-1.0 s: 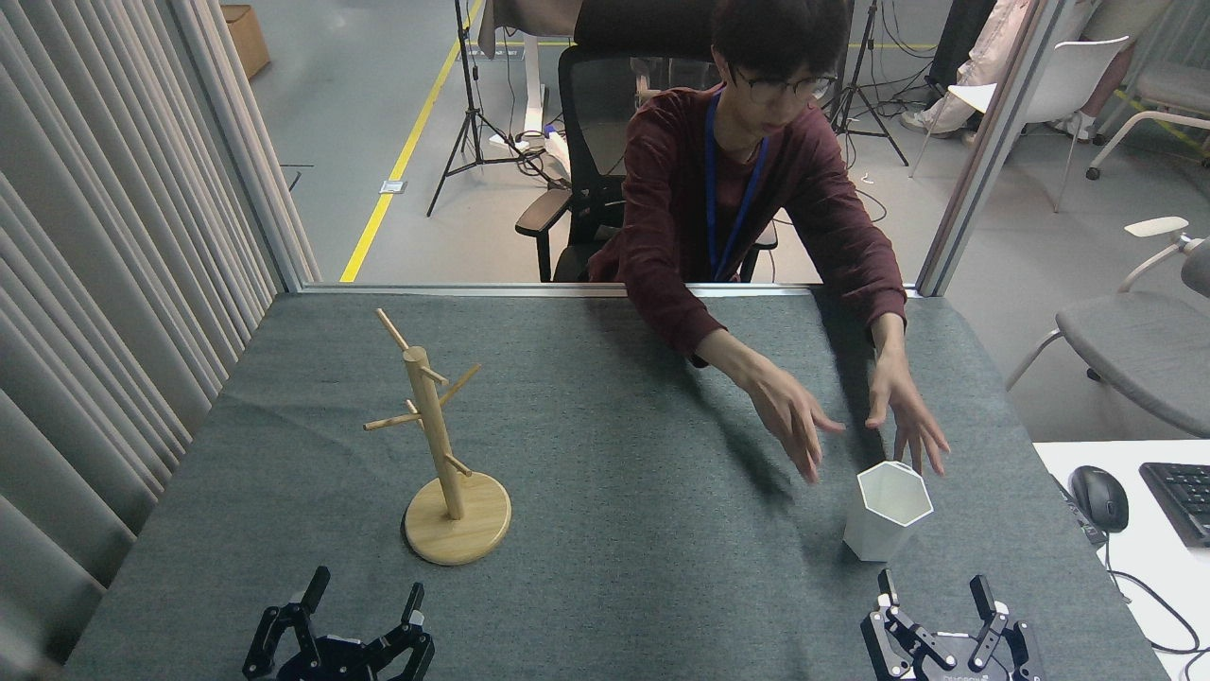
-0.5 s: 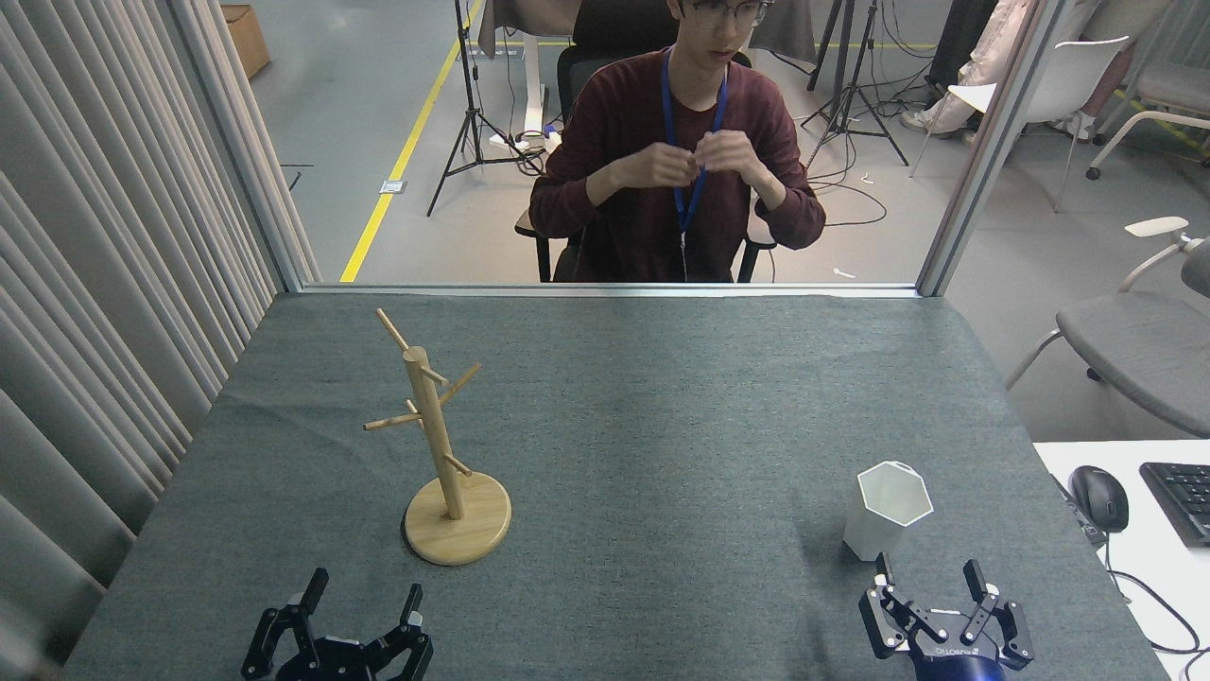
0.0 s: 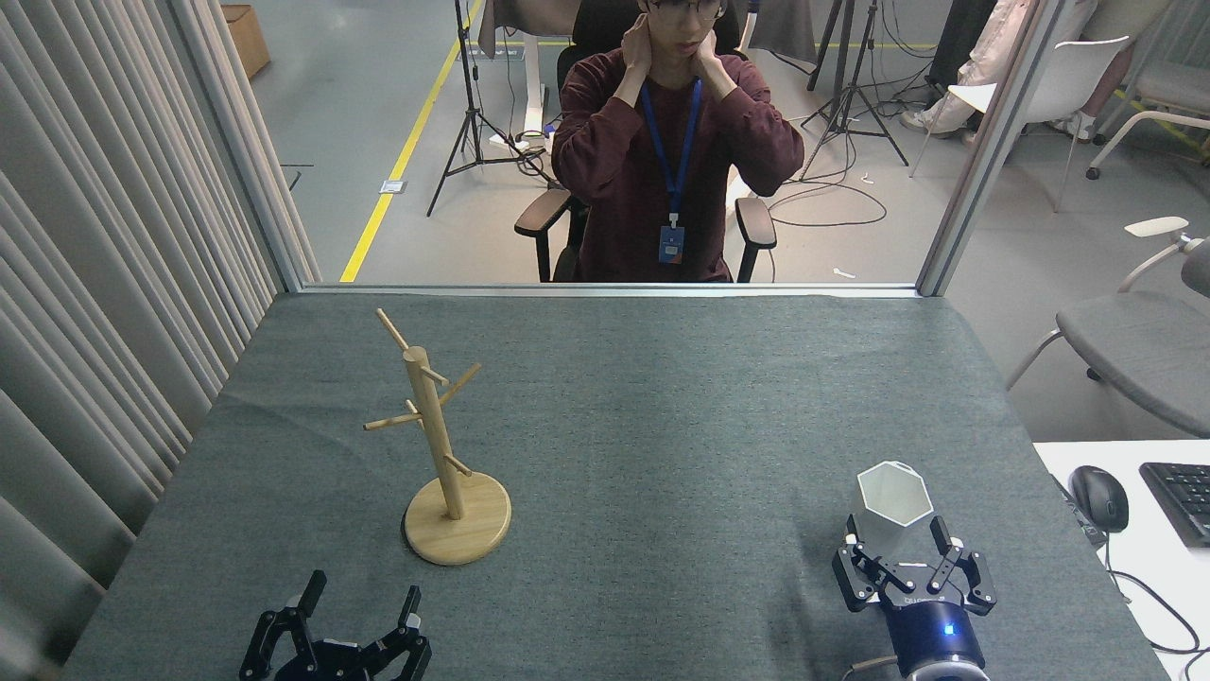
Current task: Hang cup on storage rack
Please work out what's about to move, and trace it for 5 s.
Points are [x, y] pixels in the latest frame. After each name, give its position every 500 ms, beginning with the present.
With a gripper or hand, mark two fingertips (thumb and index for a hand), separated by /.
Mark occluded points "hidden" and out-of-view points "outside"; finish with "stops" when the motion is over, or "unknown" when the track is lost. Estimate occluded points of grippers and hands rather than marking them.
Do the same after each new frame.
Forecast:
white hexagonal cup: [887, 511] [887, 505] [888, 503] [890, 505] [886, 491] [826, 473] [662, 486] [611, 540] [578, 580] [563, 599] [563, 596]
hand on the right: [705, 44]/[713, 28] [708, 54]/[714, 39] [710, 64]/[716, 49] [711, 68]/[717, 52] [712, 67]/[718, 52] [713, 66]/[720, 51] [713, 66]/[720, 51] [713, 64]/[719, 47] [709, 57]/[713, 38] stops
robot's left gripper: [330, 571]/[417, 584] [329, 571]/[416, 584] [322, 570]/[410, 583] [318, 569]/[406, 582] [315, 568]/[403, 581] [401, 552]/[483, 580] [537, 586]/[613, 634] [547, 585]/[623, 633] [543, 583]/[619, 631] [558, 580]/[609, 612] [566, 576]/[602, 600]
robot's right gripper: [929, 519]/[854, 520] [926, 506]/[852, 507] [926, 500]/[852, 501] [928, 498]/[855, 498] [906, 487]/[855, 487] [864, 440]/[809, 441] [678, 471]/[618, 486] [630, 523]/[564, 545] [600, 562]/[533, 591] [578, 582]/[510, 616] [591, 584]/[502, 630]

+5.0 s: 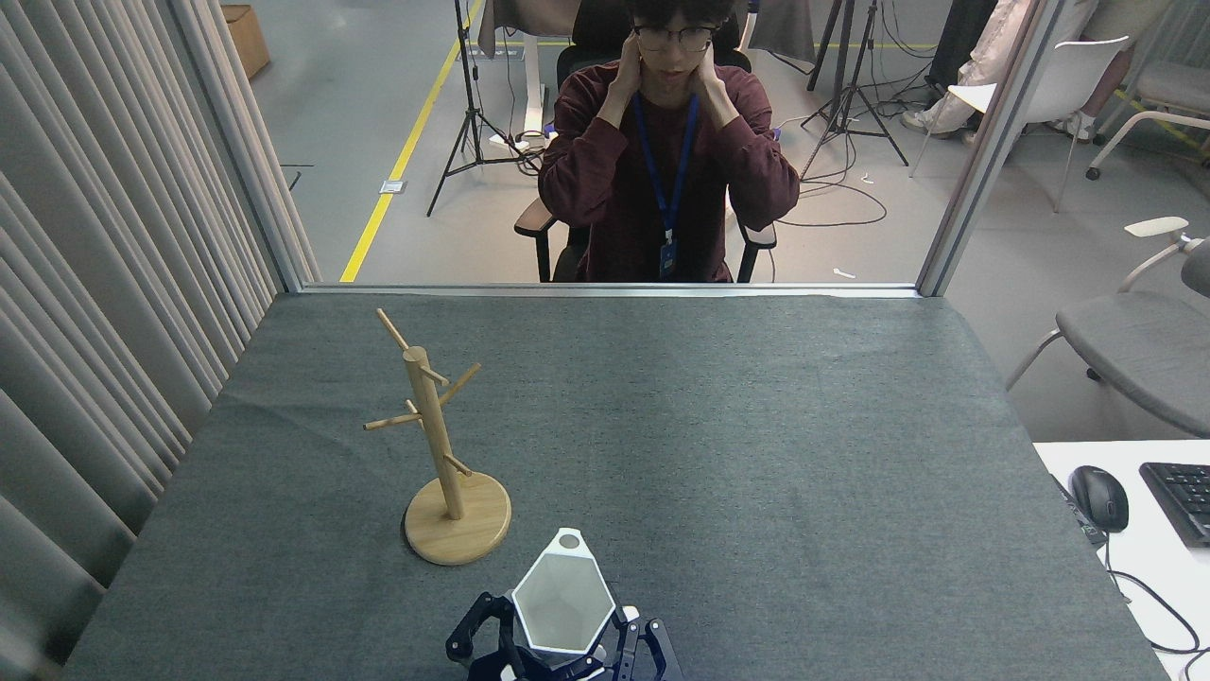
white hexagonal cup: [563, 596] [554, 590] [487, 547] [353, 487] [369, 456] [412, 451] [399, 462] [405, 464] stops
hand on the left: [630, 47]/[633, 28] [630, 45]/[635, 26] [630, 44]/[635, 25] [630, 48]/[634, 29] [630, 55]/[637, 36] [629, 49]/[635, 30] [626, 51]/[633, 32] [626, 53]/[631, 34] [626, 57]/[631, 40] [622, 65]/[628, 49] [635, 261]/[631, 278]
hand on the right: [707, 59]/[711, 42] [709, 62]/[713, 45] [709, 61]/[715, 44] [711, 62]/[715, 45] [711, 62]/[717, 45] [713, 61]/[718, 44] [712, 63]/[718, 46] [708, 63]/[711, 46] [709, 59]/[711, 42] [708, 60]/[706, 41] [651, 257]/[656, 273]
robot's left gripper: [565, 576]/[602, 600] [565, 575]/[602, 599] [483, 528]/[524, 543] [323, 465]/[366, 472] [346, 439]/[383, 448] [378, 431]/[425, 447] [363, 438]/[439, 465] [342, 520]/[421, 542] [303, 523]/[394, 525] [327, 551]/[413, 556] [331, 537]/[419, 542]
robot's right gripper: [592, 583]/[502, 629] [756, 486]/[667, 486] [894, 548]/[814, 543] [893, 549]/[813, 546] [892, 549]/[812, 546] [891, 548]/[811, 545] [891, 547]/[811, 544] [891, 548]/[810, 545] [893, 555]/[811, 552] [890, 553]/[808, 553] [880, 545]/[800, 548]

